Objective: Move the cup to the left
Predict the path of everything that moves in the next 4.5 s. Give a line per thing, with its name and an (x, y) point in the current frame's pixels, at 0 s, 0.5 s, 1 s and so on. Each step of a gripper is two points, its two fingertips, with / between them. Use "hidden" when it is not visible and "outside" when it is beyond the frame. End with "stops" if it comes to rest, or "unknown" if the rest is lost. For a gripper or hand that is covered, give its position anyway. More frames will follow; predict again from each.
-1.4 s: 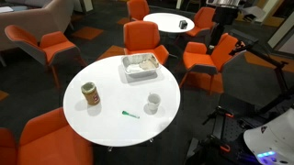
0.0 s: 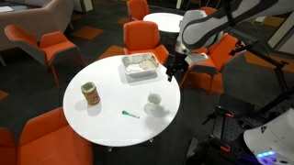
white cup: (154, 102) (154, 102) (154, 102) (154, 102) (154, 102) (149, 95) (142, 94) (138, 93) stops
gripper: (179, 78)/(169, 81) (172, 88)/(162, 92) (168, 96)/(158, 100) (163, 98)/(158, 99) (160, 98)/(158, 99) (155, 93)/(154, 93) (147, 90)/(145, 90) (143, 90)/(142, 90) (143, 89)/(142, 90) (146, 84)/(139, 86)

